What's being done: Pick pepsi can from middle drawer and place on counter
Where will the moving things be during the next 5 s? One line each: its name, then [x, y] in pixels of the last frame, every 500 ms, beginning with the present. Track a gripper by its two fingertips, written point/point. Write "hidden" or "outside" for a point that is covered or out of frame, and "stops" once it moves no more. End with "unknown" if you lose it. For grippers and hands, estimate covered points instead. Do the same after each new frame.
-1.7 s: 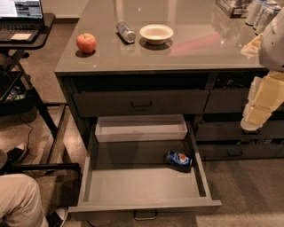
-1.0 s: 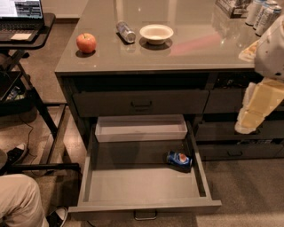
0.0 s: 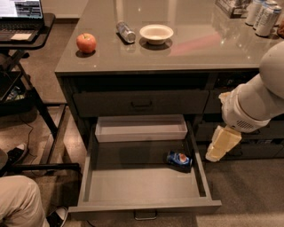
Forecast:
robot gripper: [210, 159]/[220, 97] [205, 161]/[214, 102] [198, 165]/[207, 114] [190, 171]/[199, 127] [187, 173]/[197, 132] [182, 172]/[190, 133] [181, 173]/[186, 137] [180, 175]/[184, 140] [177, 172]/[180, 146] [175, 169]/[176, 149] [174, 166]/[175, 147]

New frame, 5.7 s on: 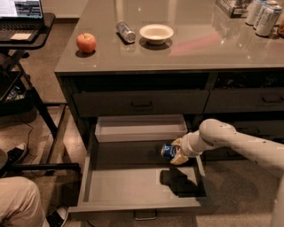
blue pepsi can: [174, 153] [167, 142] [158, 127] [151, 119] [148, 110] [137, 81] [133, 64] [131, 53] [131, 48] [147, 55] [157, 58]
robot gripper: [172, 162]/[173, 143] [166, 152]/[166, 130] [158, 139]/[155, 116] [150, 132]/[148, 109] [146, 123]/[145, 99] [134, 96]/[132, 68] [129, 79]/[127, 50] [128, 69]/[127, 38] [129, 63]/[128, 34] [143, 69]/[146, 42] [151, 70]/[156, 47]

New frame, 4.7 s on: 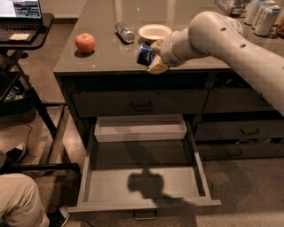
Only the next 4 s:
blue pepsi can: [152, 57] [157, 57] [156, 55] [153, 52] [146, 48] [143, 46] [141, 45] [139, 46] [137, 49]
robot gripper: [148, 70]/[152, 45] [151, 70]/[156, 46] [151, 67]/[155, 44] [148, 63]/[152, 41] [142, 58]/[146, 36] [139, 56]/[142, 33] [137, 56]/[141, 32] [136, 58]/[140, 32] [135, 64]/[141, 31]

